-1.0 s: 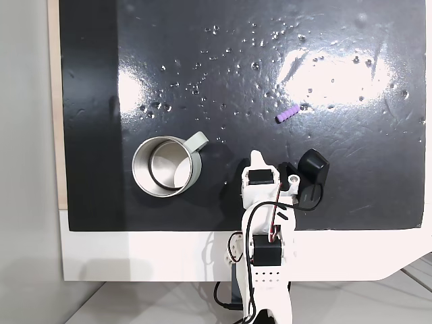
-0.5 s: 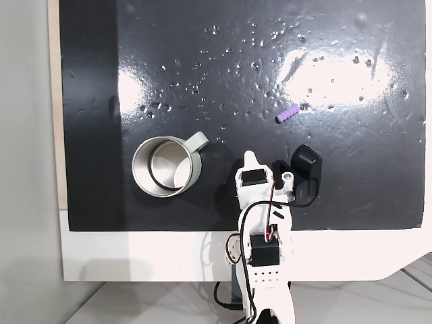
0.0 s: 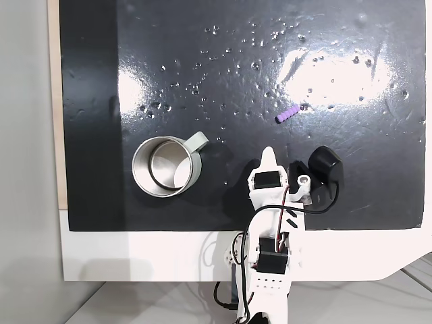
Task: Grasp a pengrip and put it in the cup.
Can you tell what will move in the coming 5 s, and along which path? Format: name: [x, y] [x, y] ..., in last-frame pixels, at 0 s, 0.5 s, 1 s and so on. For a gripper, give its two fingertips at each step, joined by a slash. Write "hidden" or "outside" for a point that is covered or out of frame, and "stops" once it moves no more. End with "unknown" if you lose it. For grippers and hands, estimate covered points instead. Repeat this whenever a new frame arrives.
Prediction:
gripper: [275, 150]/[274, 149] [294, 141]/[294, 133] [297, 132]/[294, 111] [295, 120]/[292, 99] [292, 119]/[288, 100] [291, 119]/[291, 117] [287, 123]/[287, 122] [275, 129]/[274, 128] [206, 129]/[206, 128] [168, 158]/[167, 157] [168, 162]/[153, 144]

